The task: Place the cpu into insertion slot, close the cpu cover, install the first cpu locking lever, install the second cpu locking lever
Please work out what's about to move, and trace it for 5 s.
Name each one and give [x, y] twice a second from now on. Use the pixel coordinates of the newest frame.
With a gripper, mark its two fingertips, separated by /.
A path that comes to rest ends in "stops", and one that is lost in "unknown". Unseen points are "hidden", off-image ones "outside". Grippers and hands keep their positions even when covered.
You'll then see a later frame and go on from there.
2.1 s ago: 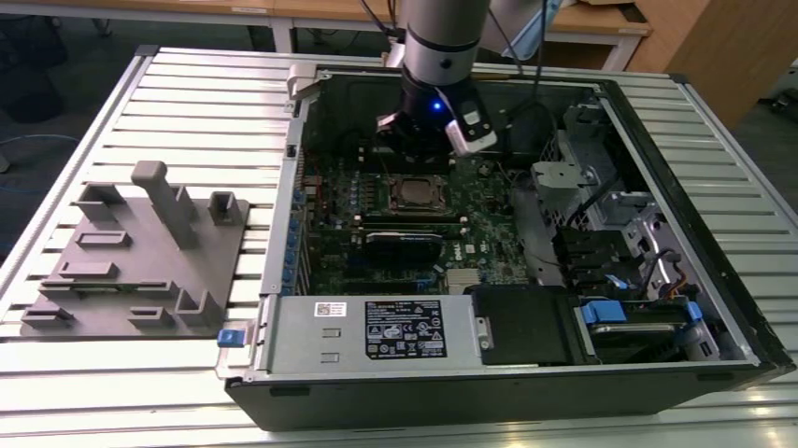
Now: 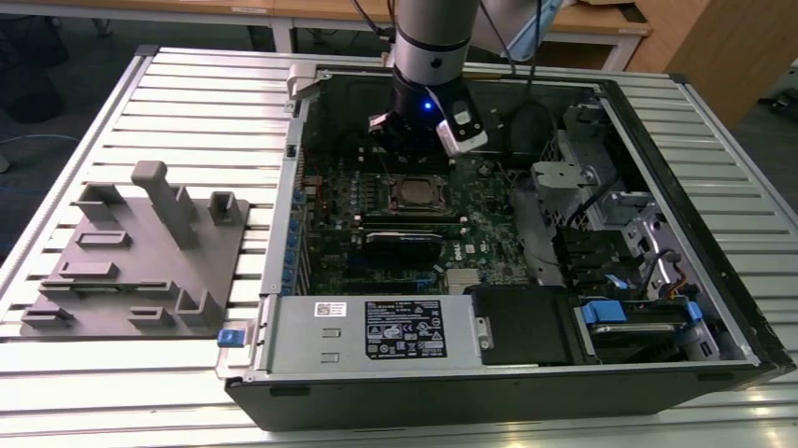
gripper: [411, 179]/[411, 179] [406, 179]/[406, 179] [401, 179]/[400, 179] [400, 179]/[400, 179] [401, 178]/[400, 178] [401, 177]/[401, 177] [401, 176]/[401, 176] [401, 176]/[401, 176] [399, 176]/[399, 176] [394, 177]/[394, 177] [390, 177]/[390, 177]

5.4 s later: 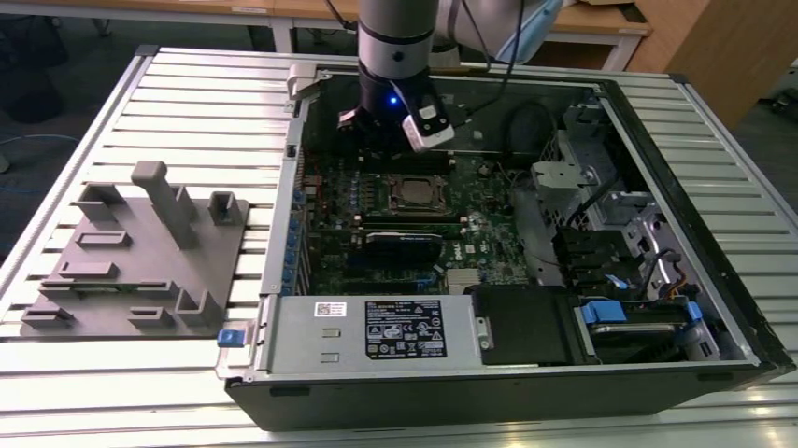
gripper: [385, 177]/[385, 177] [380, 177]/[380, 177] [376, 177]/[376, 177] [374, 177]/[374, 177] [373, 172]/[373, 172] [372, 168]/[372, 168] [372, 166]/[372, 166] [372, 163]/[372, 163] stops

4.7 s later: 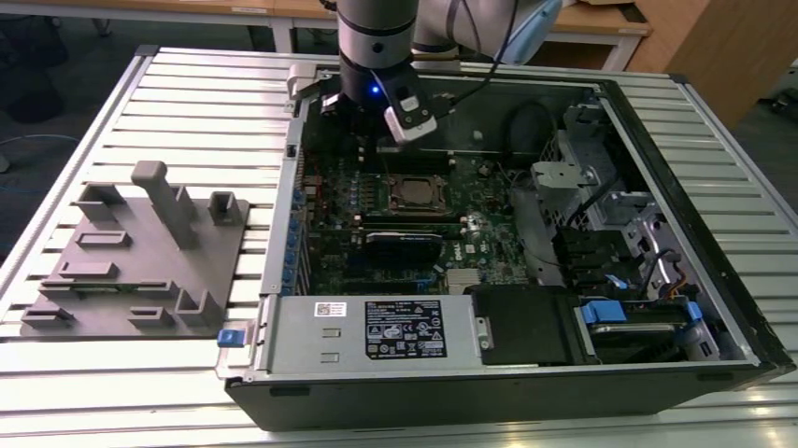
metal cpu locking lever: [384, 162] [392, 162] [400, 163] [409, 163] stops
gripper: [372, 159]/[372, 159] [378, 159]/[378, 159] [386, 159]/[386, 159] [393, 159]/[393, 159] [394, 159]/[393, 159] [394, 163]/[394, 163] [396, 166]/[396, 166] [402, 167]/[402, 167] [406, 166]/[406, 166] stops

